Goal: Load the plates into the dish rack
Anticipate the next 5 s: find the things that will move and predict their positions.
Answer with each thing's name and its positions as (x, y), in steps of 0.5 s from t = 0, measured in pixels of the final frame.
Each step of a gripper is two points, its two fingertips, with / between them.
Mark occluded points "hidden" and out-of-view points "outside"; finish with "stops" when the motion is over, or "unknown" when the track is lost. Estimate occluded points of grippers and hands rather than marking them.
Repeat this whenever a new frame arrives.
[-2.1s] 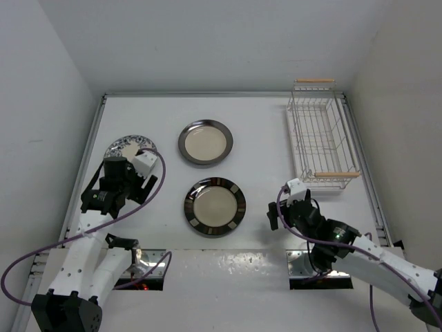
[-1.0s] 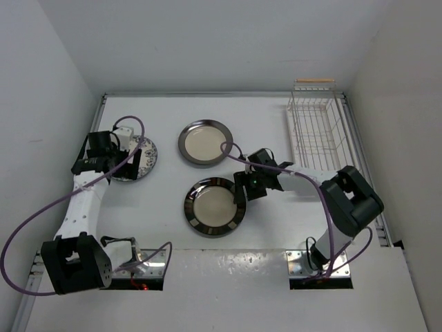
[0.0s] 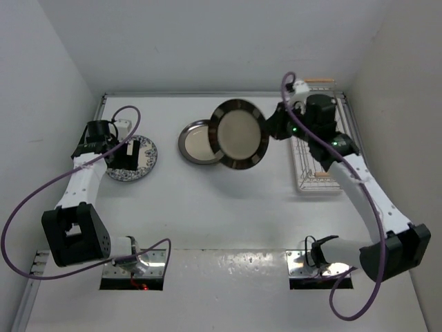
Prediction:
plate with dark striped rim: (239, 134) (318, 117) (338, 138) (334, 142) (335, 141) (343, 142) (343, 144) (346, 136) (345, 142) stops
robot's left gripper: (113, 162)/(136, 166) (116, 164)/(139, 167) (116, 164)/(139, 167) (118, 164)/(141, 168) stops
robot's right gripper: (263, 124)/(263, 123) (355, 100)/(356, 100) (348, 130)/(349, 129) (347, 123)/(348, 123) (349, 120)/(350, 120) (354, 120)/(355, 119) (353, 124)/(354, 124) (358, 114)/(359, 113) (354, 125)/(355, 125) stops

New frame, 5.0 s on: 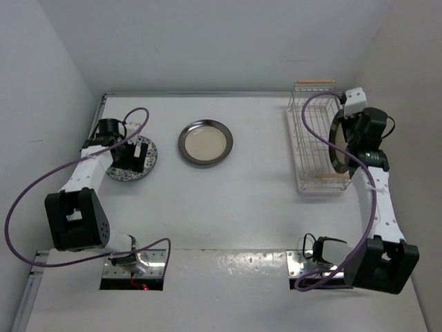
blue floral plate: (131, 158) (131, 158) (131, 158) (131, 158) (131, 158) (131, 158) (134, 159) (145, 167) (155, 176) (169, 181) (190, 161)
robot's left gripper: (122, 165)/(144, 170) (121, 166)/(143, 170) (120, 164)/(142, 168) (116, 165)/(138, 169) (116, 167)/(137, 170) (107, 172)/(127, 170) (104, 174)/(119, 169) (124, 169)/(124, 169) (136, 157)/(136, 157) (157, 159)/(157, 159) (144, 137)/(158, 148)
robot's right gripper: (355, 123)/(356, 123) (351, 128)/(352, 128) (348, 127)/(354, 126) (343, 132)/(353, 131) (340, 136)/(362, 134) (340, 127)/(368, 125) (320, 126)/(349, 118) (284, 137)/(308, 124) (215, 170)/(228, 156) (183, 168)/(191, 159) (197, 164)/(198, 163)

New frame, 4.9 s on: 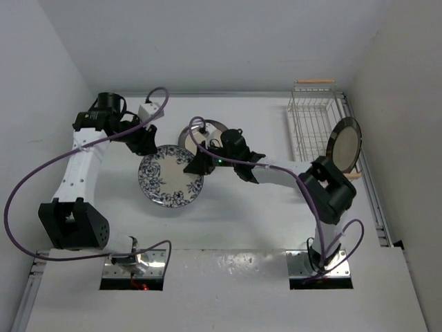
blue floral plate: (171, 176) (274, 99) (319, 118) (324, 142) (325, 147) stops
cream plate with grey rim: (205, 142) (205, 142) (205, 142) (205, 142) (205, 142) (205, 142) (205, 142) (204, 142) (209, 135) (254, 112) (314, 116)
robot's left gripper: (153, 146)/(157, 151) (108, 127)/(133, 133) (110, 134)/(135, 139) (111, 136)/(135, 140) (111, 136)/(135, 140) (110, 140)/(135, 143) (101, 159)/(126, 160) (94, 162)/(119, 162) (95, 164)/(120, 163) (100, 158)/(125, 158) (110, 156)/(133, 158)
robot's right gripper: (186, 167)/(187, 166) (279, 102)/(282, 102) (338, 116)/(341, 115) (333, 145)/(336, 144) (330, 145)/(346, 145) (302, 96)/(328, 95) (223, 138)/(238, 140) (224, 140)/(229, 143) (226, 137)/(227, 137) (277, 99)/(278, 99) (337, 98)/(339, 98)

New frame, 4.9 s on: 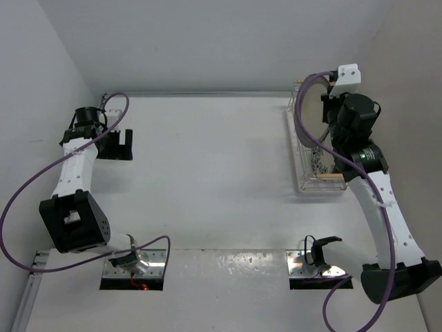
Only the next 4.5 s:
cream plate with grey rim: (314, 111) (317, 137) (316, 142) (315, 144) (314, 145) (317, 145) stops
robot's left gripper: (109, 156)/(132, 158) (110, 156)/(134, 157) (110, 156)/(134, 157) (110, 156)/(133, 157) (110, 156)/(133, 158) (110, 156)/(133, 158) (110, 156)/(133, 158) (108, 156)/(132, 158) (113, 171)/(136, 173) (124, 178)/(146, 183)
robot's right gripper: (333, 96)/(334, 96) (333, 119)/(335, 119) (327, 127)/(328, 127) (325, 127)/(326, 127) (320, 133)/(329, 131) (314, 129)/(339, 125) (334, 111)/(344, 111) (322, 121)/(353, 121) (310, 172)/(337, 177) (309, 190)/(332, 200)

